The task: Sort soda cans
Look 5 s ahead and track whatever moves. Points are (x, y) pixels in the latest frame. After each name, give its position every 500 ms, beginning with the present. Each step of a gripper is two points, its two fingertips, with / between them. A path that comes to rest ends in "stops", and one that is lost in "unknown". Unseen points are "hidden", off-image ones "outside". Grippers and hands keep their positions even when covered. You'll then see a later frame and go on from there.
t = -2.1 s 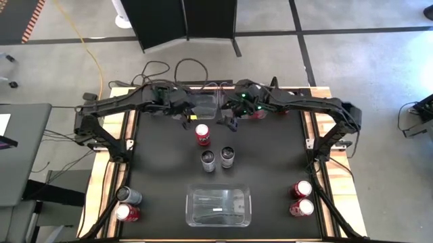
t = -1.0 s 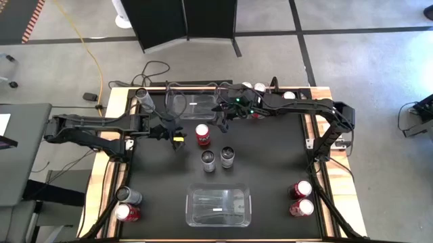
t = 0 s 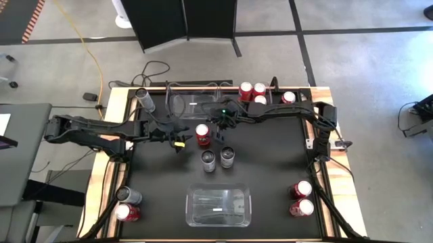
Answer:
red soda can: (202, 134) (202, 135) (202, 135) (204, 132) (222, 103) (240, 105) stops
robot's right gripper: (204, 136)/(206, 121) (201, 137)/(203, 122) (200, 140)/(202, 126) (202, 133)/(204, 124) (219, 107)/(223, 97) (236, 105)/(242, 98) (239, 105)/(246, 98) (239, 105)/(247, 98) (240, 108)/(249, 100) (240, 110)/(250, 102) (237, 104)/(247, 96)

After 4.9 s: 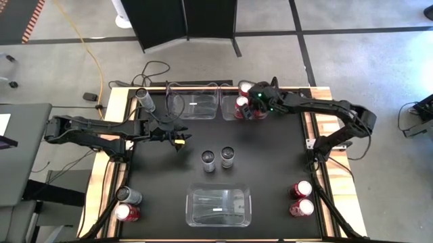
robot's left gripper: (189, 129)/(192, 135) (188, 129)/(191, 135) (188, 129)/(191, 135) (188, 129)/(191, 135) (188, 129)/(191, 135) (188, 129)/(191, 135) (188, 122)/(192, 127) (155, 97)/(164, 101) (138, 92)/(155, 95) (138, 90)/(155, 90) (136, 90)/(153, 90)
robot's right gripper: (239, 107)/(249, 99) (217, 98)/(224, 91) (212, 103)/(218, 99) (226, 109)/(227, 108) (235, 109)/(235, 109) (242, 110)/(242, 110) (238, 104)/(240, 103) (238, 91)/(242, 88) (235, 99)/(242, 92) (237, 100)/(245, 93) (240, 99)/(247, 91)

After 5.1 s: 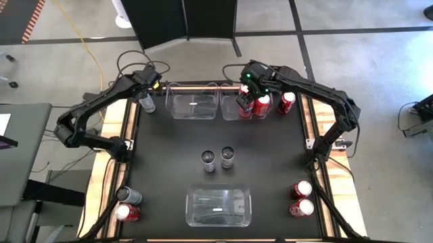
silver soda can: (145, 100) (148, 99) (150, 99) (155, 91) (169, 83) (180, 91) stops
robot's left gripper: (136, 90)/(153, 90) (137, 96)/(154, 96) (141, 96)/(151, 95) (146, 79)/(157, 81) (160, 73)/(171, 76) (177, 81)/(186, 87) (176, 85)/(186, 90) (175, 87)/(185, 92) (170, 82)/(182, 87) (162, 101)/(173, 108) (197, 128)/(198, 143)
robot's right gripper: (241, 98)/(249, 90) (245, 93)/(252, 86) (245, 93)/(253, 85) (246, 94)/(254, 86) (247, 94)/(255, 87) (254, 95)/(263, 89) (264, 103)/(273, 98) (267, 107)/(276, 103) (265, 107)/(274, 103) (258, 104)/(266, 99) (254, 101)/(260, 95)

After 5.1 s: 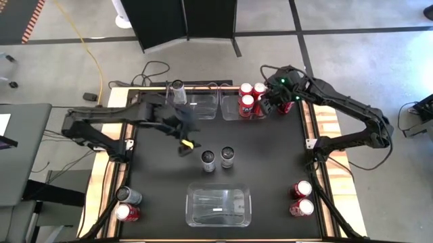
silver soda can: (208, 161) (208, 161) (208, 161) (208, 161) (202, 152) (195, 136) (183, 117) (178, 108) stops
robot's left gripper: (199, 131)/(200, 146) (207, 147)/(207, 161) (210, 150)/(209, 164) (210, 151)/(210, 162) (203, 139)/(207, 150) (195, 122)/(200, 133) (183, 103)/(190, 113) (171, 89)/(179, 98) (172, 87)/(181, 93) (175, 95)/(185, 101) (175, 97)/(186, 101)
robot's right gripper: (254, 103)/(260, 97) (256, 113)/(261, 105) (256, 114)/(261, 105) (257, 114)/(262, 106) (257, 114)/(262, 106) (255, 118)/(260, 110) (255, 119)/(260, 111) (255, 119)/(260, 112) (255, 121)/(260, 113) stops

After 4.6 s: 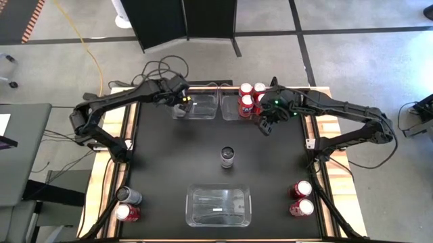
robot's left gripper: (175, 97)/(185, 102) (175, 97)/(186, 102) (174, 93)/(187, 98) (168, 79)/(181, 87) (174, 75)/(184, 87) (182, 77)/(190, 91) (181, 76)/(188, 91) (178, 73)/(185, 87) stops
robot's right gripper: (254, 123)/(259, 115) (253, 123)/(259, 115) (251, 126)/(256, 118) (229, 139)/(229, 127) (226, 154)/(225, 136) (229, 160)/(227, 142) (225, 163)/(223, 146) (225, 156)/(224, 139) (229, 168)/(225, 150) stops

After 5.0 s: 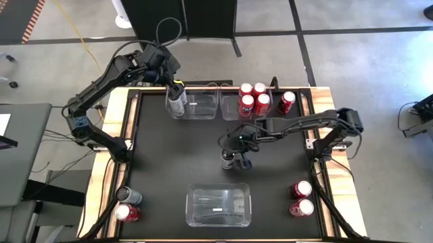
silver soda can: (227, 159) (227, 159) (222, 144) (208, 112) (196, 94) (197, 91) (195, 92) stops
robot's left gripper: (177, 73)/(186, 86) (176, 74)/(186, 86) (169, 78)/(179, 89) (152, 77)/(165, 85) (147, 86)/(161, 95) (144, 89)/(159, 97) (146, 93)/(161, 100) (148, 93)/(162, 101) (149, 96)/(164, 103) (149, 96)/(163, 103) (153, 101)/(162, 106)
robot's right gripper: (228, 165)/(223, 148) (227, 165)/(223, 153) (223, 151)/(219, 140) (210, 117)/(208, 104) (195, 94)/(196, 83) (194, 91)/(197, 82) (191, 92)/(193, 83) (194, 95)/(196, 87) (191, 95)/(195, 84) (202, 93)/(206, 81) (204, 95)/(206, 89)

